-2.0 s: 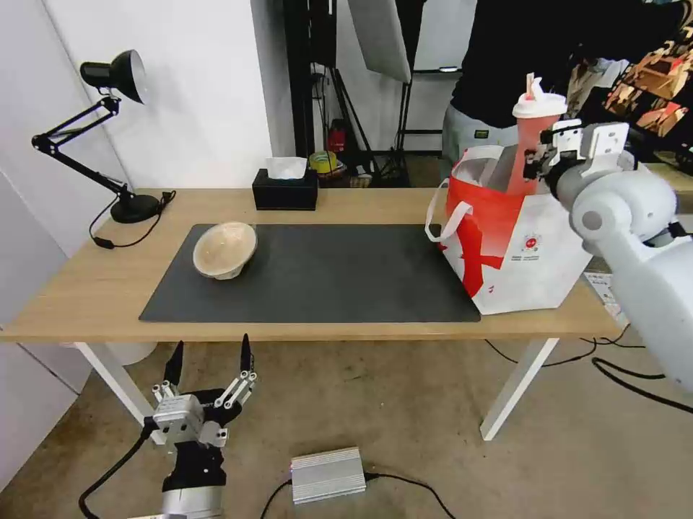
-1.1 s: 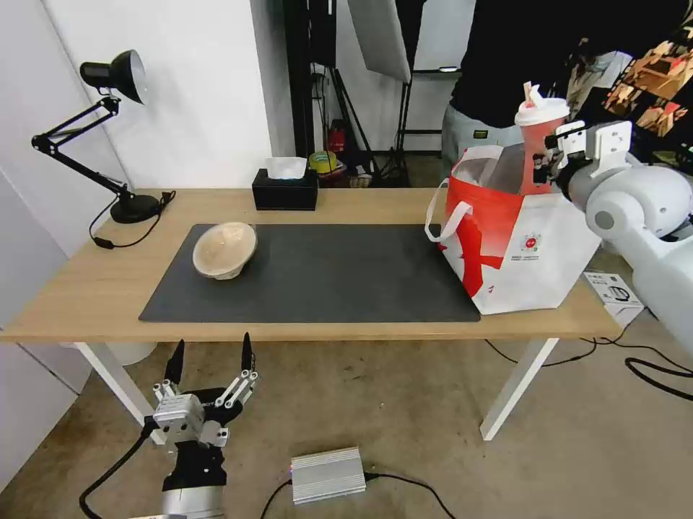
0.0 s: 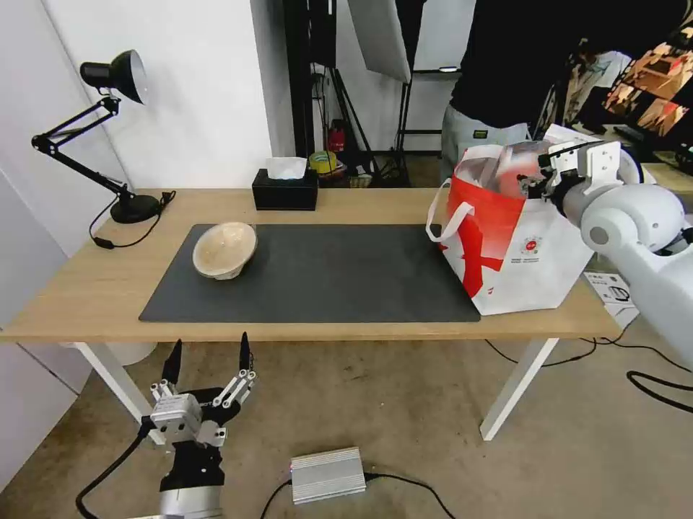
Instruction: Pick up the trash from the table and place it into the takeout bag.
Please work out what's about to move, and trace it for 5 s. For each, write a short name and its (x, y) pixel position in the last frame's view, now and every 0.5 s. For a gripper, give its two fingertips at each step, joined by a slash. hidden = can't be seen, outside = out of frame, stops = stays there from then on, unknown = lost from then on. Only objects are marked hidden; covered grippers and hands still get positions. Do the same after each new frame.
red drink cup with white lid: (520, 177) (505, 202) hidden hidden hidden hidden hidden hidden hidden hidden hidden
robot's right gripper: (544, 171)/(519, 177) (560, 164)/(508, 177) (560, 162)/(506, 175) (566, 95)/(505, 96) (560, 108)/(497, 102) (526, 188)/(465, 183) (513, 249)/(451, 247) (511, 287)/(449, 287) (504, 311)/(442, 312) (501, 329)/(441, 331) (499, 340)/(440, 343)

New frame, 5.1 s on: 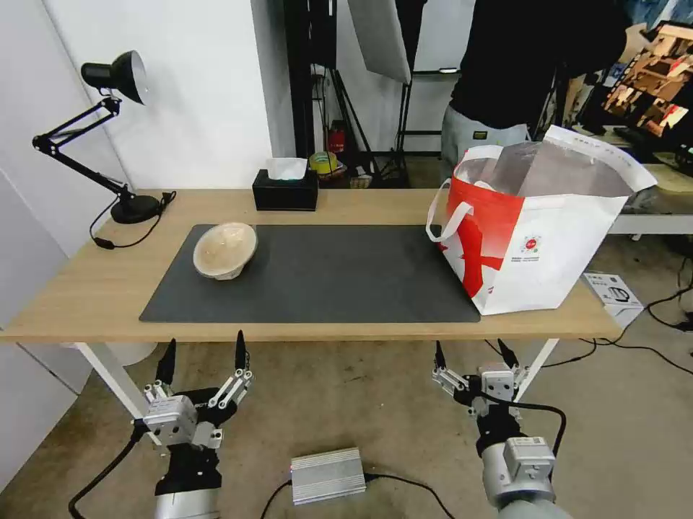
robot's left gripper: (173, 345)/(242, 335) (173, 345)/(242, 335) (148, 339)/(219, 325) (102, 336)/(163, 309) (120, 308)/(149, 266) (156, 301)/(174, 257) (163, 305)/(180, 262) (170, 302)/(189, 260) (177, 294)/(198, 254) (200, 283)/(219, 243) (203, 280)/(223, 241)

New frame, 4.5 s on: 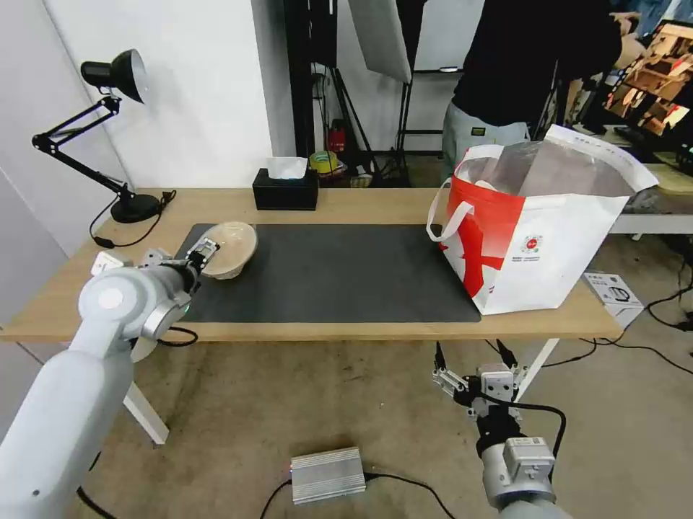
beige paper bowl: (225, 251) (225, 251) (225, 251) (225, 251) (225, 251) (227, 249) (228, 248) (231, 245) (236, 241) (247, 227) (274, 181)
robot's left gripper: (200, 283)/(219, 243) (203, 280)/(223, 241) (200, 283)/(219, 245) (201, 282)/(220, 244) (206, 281)/(225, 244) (210, 277)/(229, 241) (216, 275)/(234, 242) (220, 265)/(227, 250) (223, 259)/(223, 259) (232, 243)/(232, 243) (254, 200)/(254, 200)

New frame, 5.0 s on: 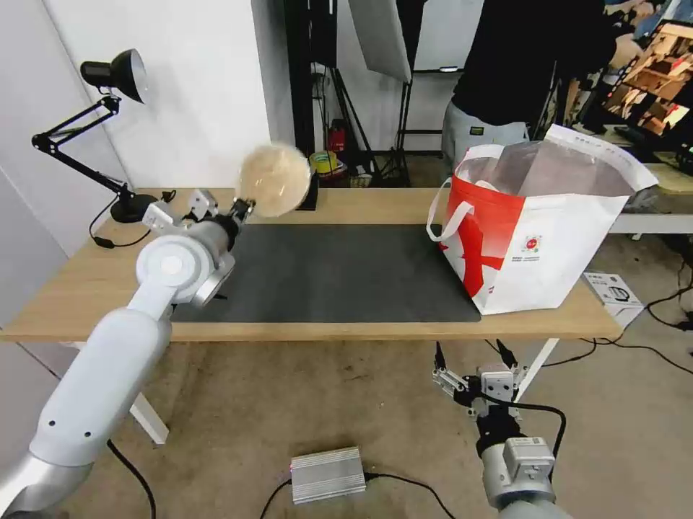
beige paper bowl: (274, 181) (324, 136) (373, 90) (426, 63) (465, 67) (497, 83) (505, 105) (507, 129) (511, 149) (519, 156) (527, 163)
robot's left gripper: (254, 200)/(254, 200) (293, 139)/(293, 139) (338, 111)/(338, 111) (399, 90)/(399, 90) (434, 96)/(435, 96) (464, 111)/(465, 111) (475, 129)/(475, 129) (474, 151)/(474, 151) (476, 164)/(476, 164) (486, 167)/(486, 167) (488, 170)/(488, 170)

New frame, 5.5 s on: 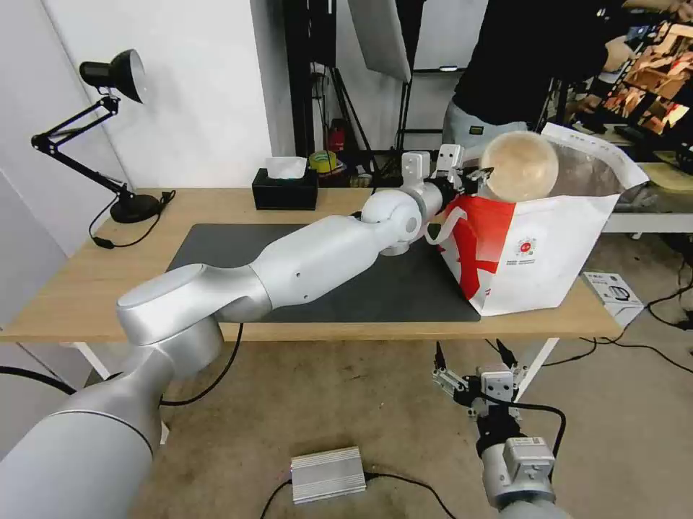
beige paper bowl: (520, 168) (550, 190) hidden hidden hidden hidden hidden hidden hidden hidden hidden
robot's left gripper: (475, 170)/(494, 171) (460, 169)/(504, 170) (459, 150)/(507, 151) (418, 98)/(469, 100) (380, 89)/(437, 93) (233, 158)/(291, 169) (194, 205)/(260, 217) (142, 291)/(218, 288) (141, 320)/(217, 312) (171, 340)/(241, 329) (193, 351)/(260, 342)

